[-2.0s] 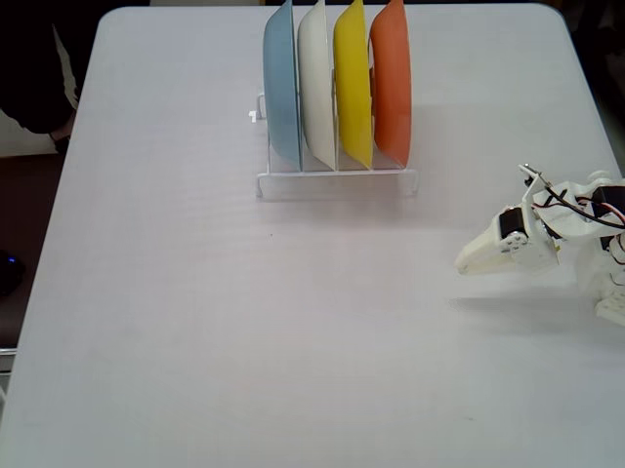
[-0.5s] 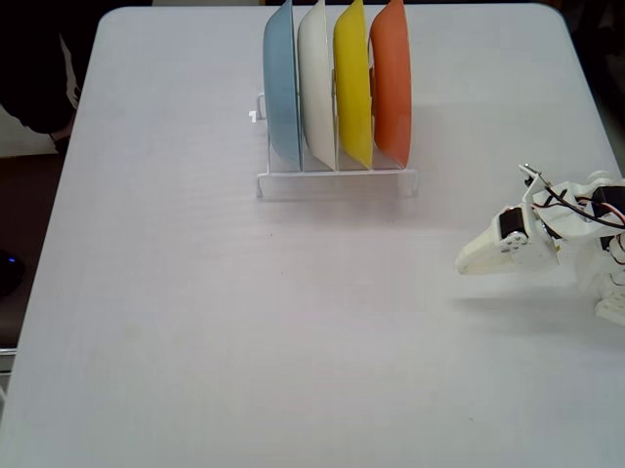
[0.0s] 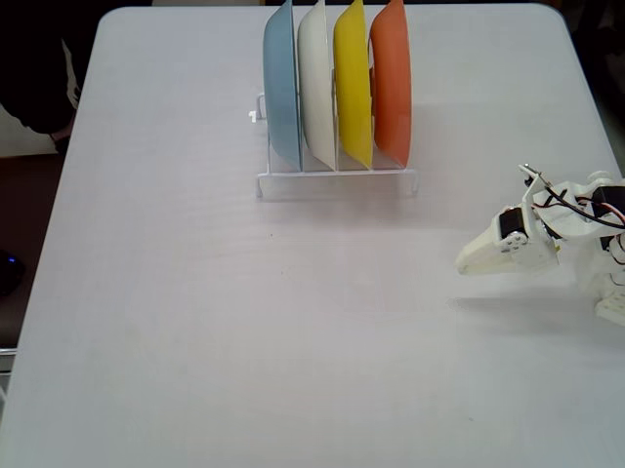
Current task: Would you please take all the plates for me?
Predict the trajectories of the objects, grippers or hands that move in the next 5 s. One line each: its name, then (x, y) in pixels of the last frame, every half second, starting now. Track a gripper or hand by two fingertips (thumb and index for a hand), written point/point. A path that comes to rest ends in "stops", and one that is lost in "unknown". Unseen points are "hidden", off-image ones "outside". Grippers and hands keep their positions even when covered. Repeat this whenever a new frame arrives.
orange plate: (392, 83) (392, 83) (392, 83) (392, 83) (392, 83) (392, 83) (398, 80) (435, 33) (444, 71) (411, 103) (350, 129)
human hand: outside outside outside outside outside outside outside outside (6, 107)/(10, 125) (59, 98)/(74, 114) (146, 83)/(180, 96)
gripper: (458, 261)/(457, 261) (453, 228)/(453, 228) (452, 138)/(452, 138) (443, 69)/(423, 54) (441, 58)/(400, 39) (417, 57)/(386, 43) (403, 42)/(402, 41) outside outside (422, 36)/(422, 35) (373, 49)/(373, 48)

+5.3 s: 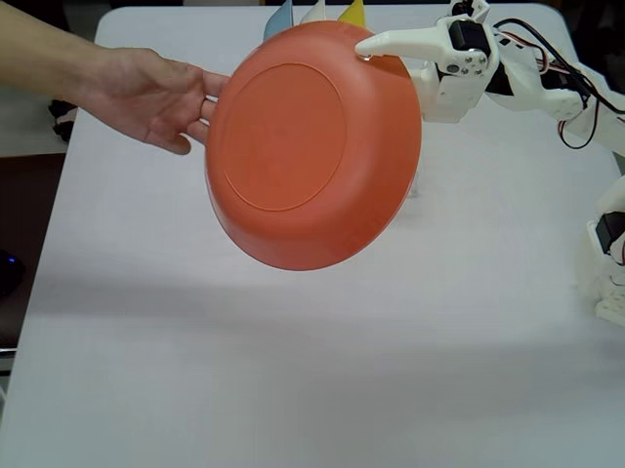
orange plate: (313, 145) (295, 129) hidden hidden hidden hidden hidden hidden hidden hidden hidden
yellow plate: (353, 84) (353, 84) (353, 84) (353, 84) (353, 84) (353, 84) (372, 64) (388, 23) (397, 41) (359, 130) (305, 153)
human hand: (199, 74)/(244, 86) (215, 59)/(244, 66) outside outside outside outside outside outside outside outside (120, 68)/(189, 105)
gripper: (370, 43)/(370, 42) (361, 44)/(370, 24) (382, 48)/outside (403, 45)/(401, 43) (394, 47)/(367, 33) (372, 40)/(354, 30) (387, 2)/(387, 1) outside outside (415, 31)/(416, 29) (377, 44)/(378, 43)

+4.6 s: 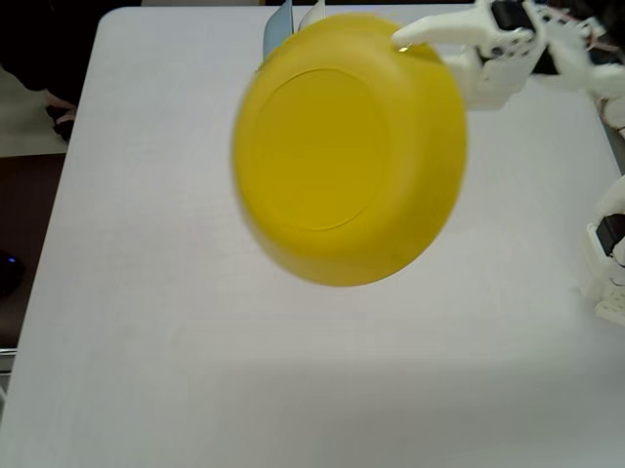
yellow plate: (350, 149) (294, 154) (280, 156) (267, 146) (53, 200) hidden hidden hidden hidden hidden hidden
white plate: (317, 85) (317, 85) (317, 85) (317, 85) (317, 85) (317, 85) (319, 85) (321, 84) (324, 84) (341, 41) (360, 34)
human hand: outside (120, 68)/(189, 105) (156, 74)/(200, 86) (174, 67)/(202, 67) outside outside outside outside outside outside outside
gripper: (399, 39)/(399, 38) (375, 43)/(376, 42) (365, 58)/(366, 57) (354, 56)/(357, 52) (368, 45)/outside (375, 37)/(375, 36) (367, 30)/(343, 11) (347, 44)/(320, 27) (328, 39)/(323, 34) outside outside

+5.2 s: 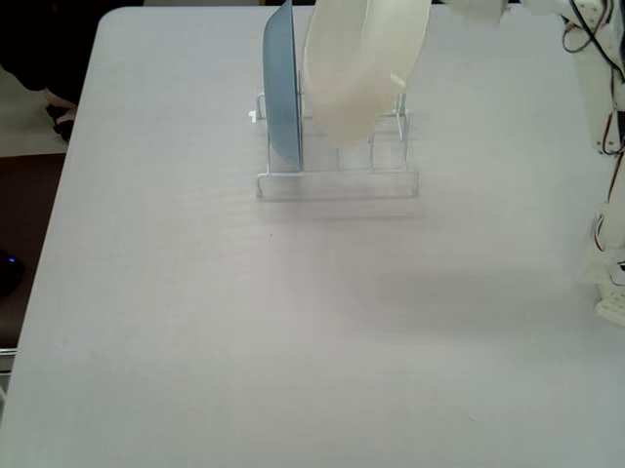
white plate: (367, 43) (311, 83) (255, 124) (248, 128) (226, 108) hidden hidden hidden hidden hidden hidden
blue plate: (282, 85) hidden hidden hidden hidden (282, 85) (282, 85) (282, 85) (284, 85) (286, 85) (301, 38)
human hand: outside outside outside (147, 65)/(171, 74) (128, 38)/(152, 49) outside outside outside outside outside outside
gripper: outside (346, 37)/(346, 35) (340, 19)/(341, 18) (338, 27)/(338, 26) (333, 21)/outside (359, 0)/outside (349, 24)/(341, 12) (327, 35)/(301, 19) (306, 35)/(285, 18) (292, 34)/(291, 31) outside

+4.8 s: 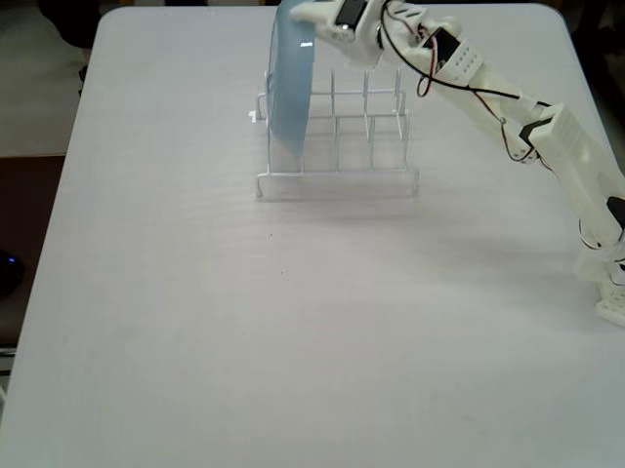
blue plate: (292, 66) (313, 0) (307, 19) (275, 66) (242, 114) (219, 127) (209, 122) hidden hidden hidden hidden
human hand: outside outside outside outside (133, 234)/(149, 248) (126, 230)/(144, 245) (120, 225)/(138, 242) outside outside outside outside
gripper: (310, 5)/(309, 4) outside outside (343, 14)/(344, 12) (342, 18)/(344, 17) (333, 23)/(347, 7) (313, 61)/(343, 0) (348, 119)/(342, 83) (384, 156)/(374, 131) (410, 196)/(397, 174) (437, 210)/(425, 189)

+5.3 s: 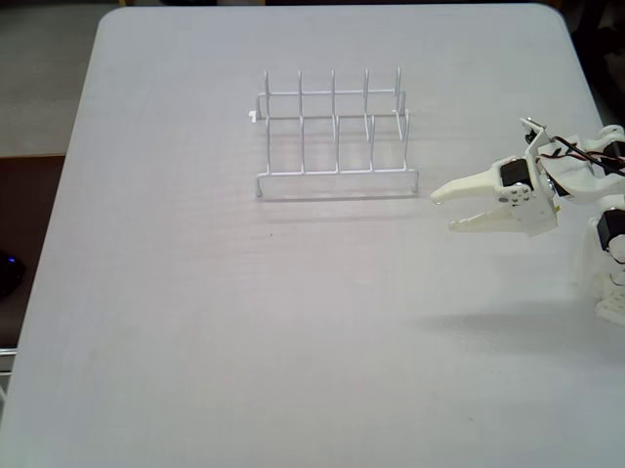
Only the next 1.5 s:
gripper: (444, 215)/(433, 193) (449, 222)/(438, 199) (454, 228)/(443, 206) (456, 250)/(455, 249)

